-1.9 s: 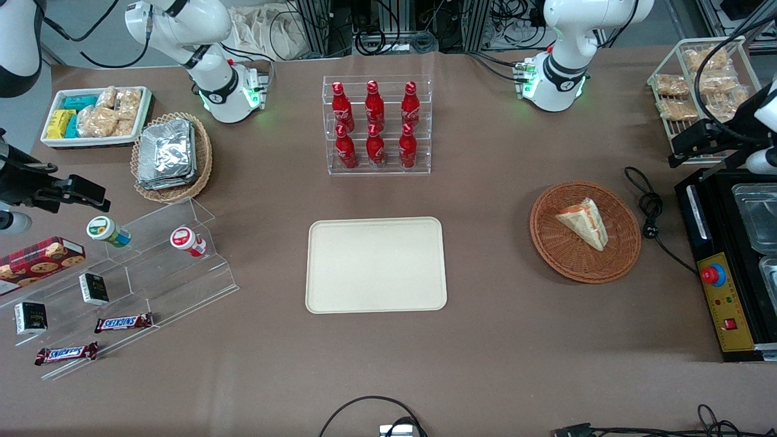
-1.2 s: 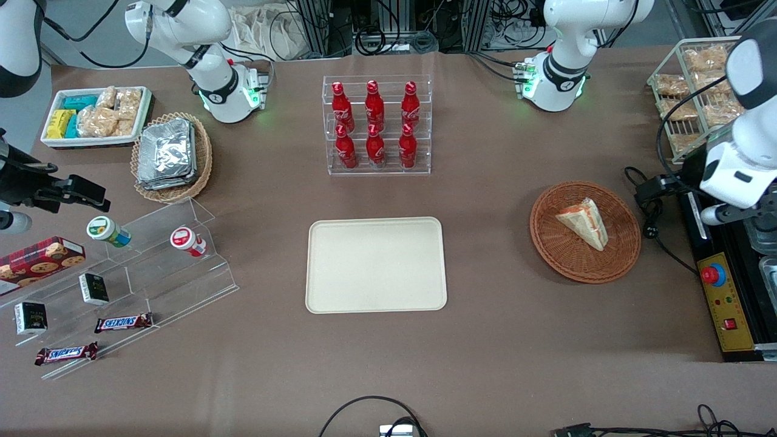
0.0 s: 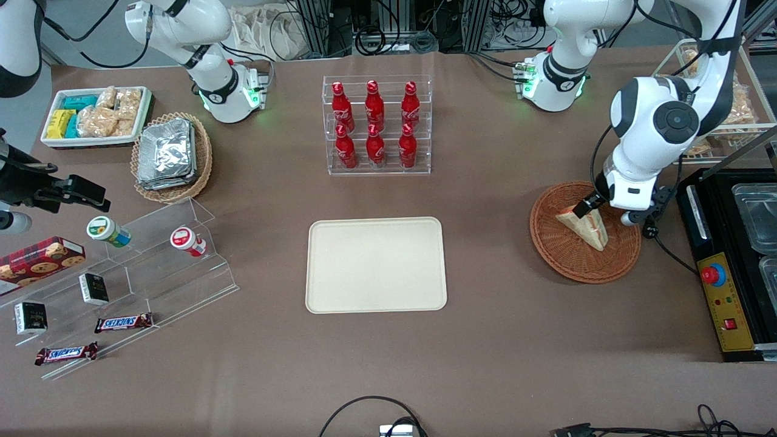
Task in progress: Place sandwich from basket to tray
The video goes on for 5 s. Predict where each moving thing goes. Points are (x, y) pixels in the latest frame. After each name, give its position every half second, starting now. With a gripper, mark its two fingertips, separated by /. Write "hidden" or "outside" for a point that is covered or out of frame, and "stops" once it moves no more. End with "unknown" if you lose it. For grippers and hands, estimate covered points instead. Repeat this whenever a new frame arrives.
wrapped triangular sandwich: (585, 223) (585, 223) (585, 223) (586, 223) (591, 224) (596, 224) (597, 225) (580, 225) (562, 225) (543, 227) (510, 237)
gripper: (579, 215)/(605, 195) (581, 215)/(604, 195) (578, 219)/(599, 199) (573, 223)/(594, 203) (571, 224)/(587, 209) (575, 221)/(583, 214) (593, 213)/(603, 207) (598, 208)/(611, 205) (566, 207)/(582, 208) (535, 208)/(550, 210) (503, 215)/(519, 216)

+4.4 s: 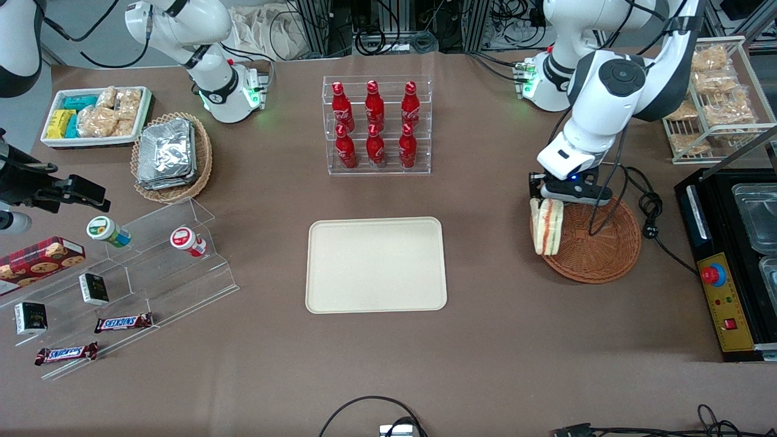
wrapped triangular sandwich: (548, 226) (515, 235) (482, 249) (458, 259) (435, 262) (422, 266) (414, 267) (412, 263) stops
gripper: (540, 207)/(555, 209) (508, 213)/(523, 215) (474, 226)/(489, 227) (449, 235)/(464, 236) (429, 237)/(444, 239) (418, 244)/(433, 246) (409, 246)/(424, 248) (406, 245)/(426, 247) (401, 246)/(432, 249) (414, 261)/(449, 257) (467, 276)/(507, 265)

